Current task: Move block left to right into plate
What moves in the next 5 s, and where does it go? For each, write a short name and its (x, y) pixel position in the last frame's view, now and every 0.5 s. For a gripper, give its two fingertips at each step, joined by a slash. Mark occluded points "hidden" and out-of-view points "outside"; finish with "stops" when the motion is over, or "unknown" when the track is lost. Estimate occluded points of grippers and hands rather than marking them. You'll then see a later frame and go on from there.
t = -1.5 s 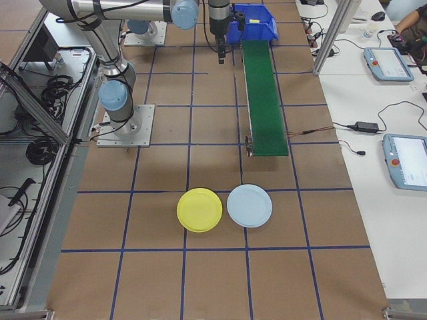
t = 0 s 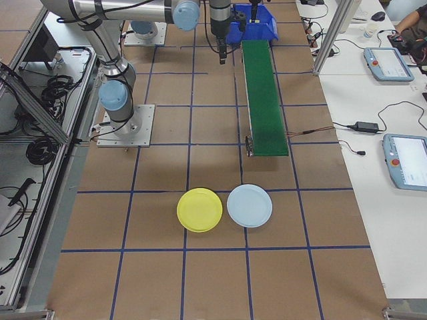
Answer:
yellow block: (254, 25) (254, 25) (255, 24) (256, 21) (257, 23) (258, 26) (257, 33) (255, 40) (254, 45) (255, 48) (255, 52)
robot's left gripper: (256, 17)/(255, 25) (256, 23)/(255, 29) (257, 26)/(256, 30) (258, 18)/(258, 22) (256, 1)/(256, 5) (258, 16)/(258, 20) (261, 33)/(260, 37) (257, 35)/(256, 44) (257, 28)/(257, 37) (256, 9)/(257, 18) (249, 6)/(248, 14)

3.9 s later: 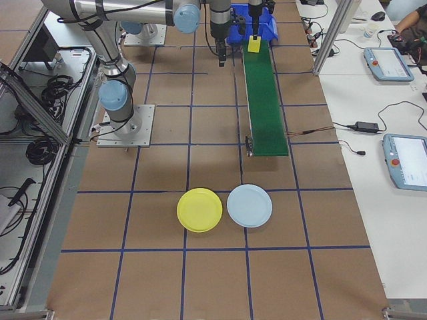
yellow block: (254, 44) (255, 48) (255, 52) (256, 56) (257, 60) (258, 64) (258, 68) (259, 73) (260, 77) (260, 82) (261, 86)
purple block: hidden hidden hidden hidden hidden hidden hidden hidden (249, 12) (250, 20) (251, 27)
robot's left gripper: (257, 31)/(257, 39) (256, 11)/(257, 20) (250, 5)/(250, 13) (240, 14)/(239, 22) (242, 16)/(239, 24) (243, 18)/(240, 26) (241, 26)/(239, 30) (243, 25)/(241, 28) (253, 9)/(252, 14) (260, 6)/(260, 11) (257, 31)/(256, 36)
robot's right gripper: (219, 53)/(222, 66) (219, 53)/(222, 66) (219, 53)/(222, 66) (227, 54)/(229, 68) (245, 58)/(248, 73) (253, 60)/(254, 76) (255, 63)/(256, 79) (256, 63)/(257, 78) (257, 63)/(258, 79) (261, 64)/(262, 80) (266, 71)/(267, 88)

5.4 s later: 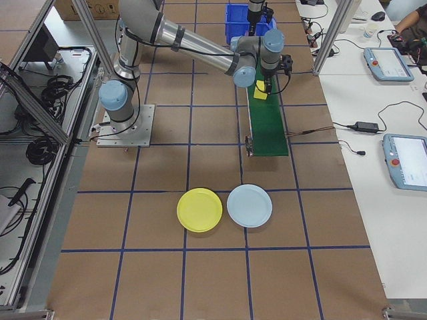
yellow block: (261, 90) (262, 98) (263, 106) (243, 137) (223, 169) (205, 194) (193, 204) (190, 205) stops
purple block: (252, 33) (253, 37) (254, 40) (255, 44) (256, 48) (257, 53) (257, 57) (258, 61) (259, 64) hidden (262, 75)
robot's left gripper: (253, 39)/(252, 44) (256, 39)/(254, 45) (258, 36)/(256, 45) (260, 23)/(258, 32) outside/(243, 2) outside stops
robot's right gripper: (266, 75)/(267, 91) (264, 90)/(264, 96) (265, 104)/(266, 107) (262, 122)/(264, 125) (234, 167)/(236, 171) (204, 192)/(206, 198) (195, 191)/(198, 212) (199, 187)/(202, 208) (232, 149)/(236, 167) (249, 108)/(250, 125) (252, 76)/(251, 91)

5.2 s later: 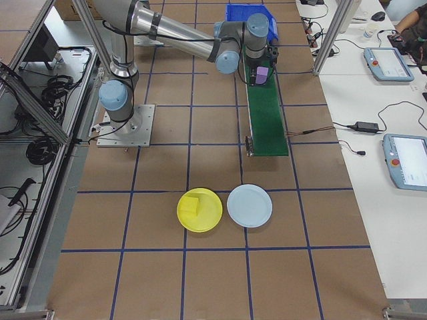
purple block: (262, 75) (262, 80) (262, 85) (262, 91) (263, 97) (263, 104) (261, 125) (256, 160) (250, 192) (248, 199) (246, 203)
robot's right gripper: (253, 69)/(252, 85) (264, 69)/(262, 85) (266, 73)/(264, 88) (266, 77)/(264, 91) (266, 90)/(266, 96) (266, 96)/(268, 102) (261, 126)/(265, 132) (255, 168)/(259, 174) (249, 184)/(259, 200) (245, 189)/(256, 207) (247, 169)/(257, 186)

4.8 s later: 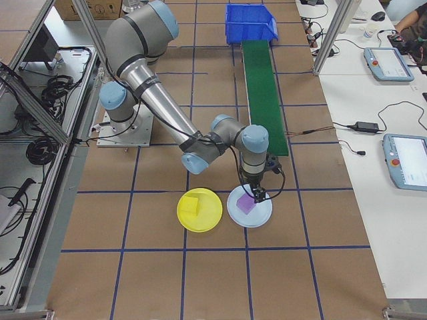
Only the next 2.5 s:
robot's right gripper: (246, 183)/(257, 200) (244, 135)/(251, 152) (236, 82)/(237, 97) (225, 51)/(224, 64) (220, 40)/(219, 52) (220, 40)/(220, 54)

